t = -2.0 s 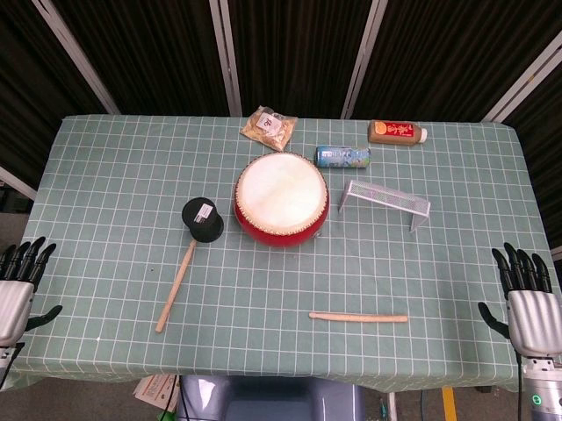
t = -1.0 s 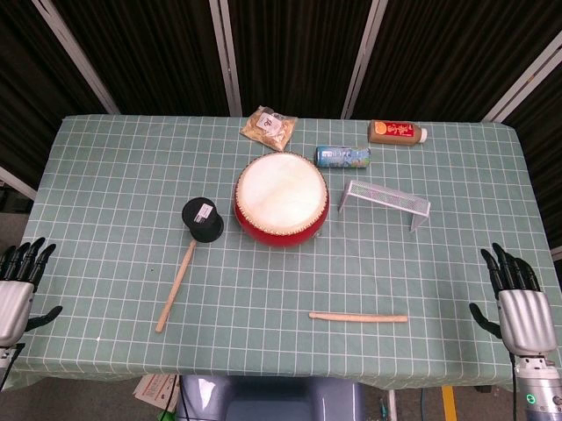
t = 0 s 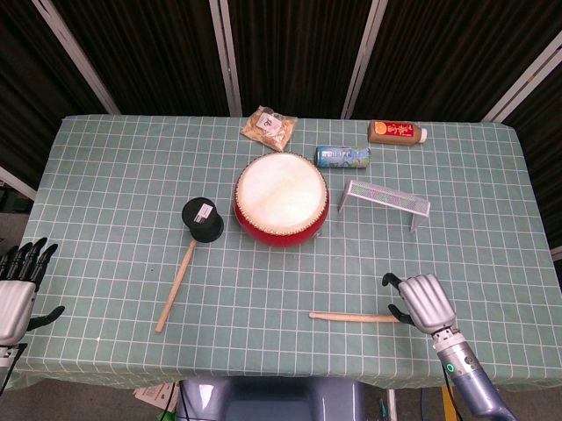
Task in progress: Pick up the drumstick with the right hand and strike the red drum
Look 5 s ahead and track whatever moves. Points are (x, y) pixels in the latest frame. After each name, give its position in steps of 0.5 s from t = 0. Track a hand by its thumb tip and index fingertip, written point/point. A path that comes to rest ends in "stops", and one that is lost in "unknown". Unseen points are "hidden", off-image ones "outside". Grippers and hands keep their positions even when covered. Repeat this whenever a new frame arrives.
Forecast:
wooden drumstick: (358, 318) (358, 318) (358, 318) (358, 318) (358, 318) (358, 316) (360, 301) (378, 263) (390, 224) (369, 193) (342, 172)
right robot hand: (390, 306)/(384, 284) (387, 315)/(381, 295) (387, 321)/(384, 305) (388, 322)/(385, 308) (387, 321)/(387, 312) (387, 319)/(387, 312) (390, 309)/(391, 300) (406, 279)/(411, 270) (418, 242)/(423, 233) (399, 209)/(404, 200) (369, 190)/(374, 181)

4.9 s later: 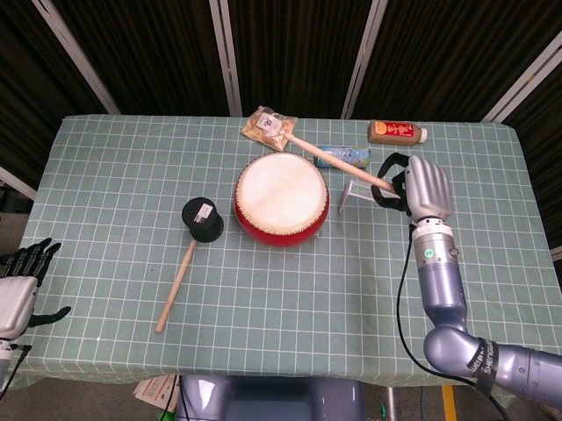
wooden drumstick: (347, 167) (323, 194) (318, 182) (325, 163) (341, 183) (327, 194) (352, 223) (379, 264) (382, 276) (387, 284) (387, 284)
right robot hand: (373, 186)/(379, 177) (351, 204)/(353, 196) (346, 194)/(349, 186) (353, 183)/(358, 174) (368, 195)/(370, 182) (358, 202)/(360, 193) (382, 236)/(386, 226) (408, 273)/(411, 264) (412, 286)/(412, 272) (431, 294)/(430, 253) (465, 291)/(479, 240)

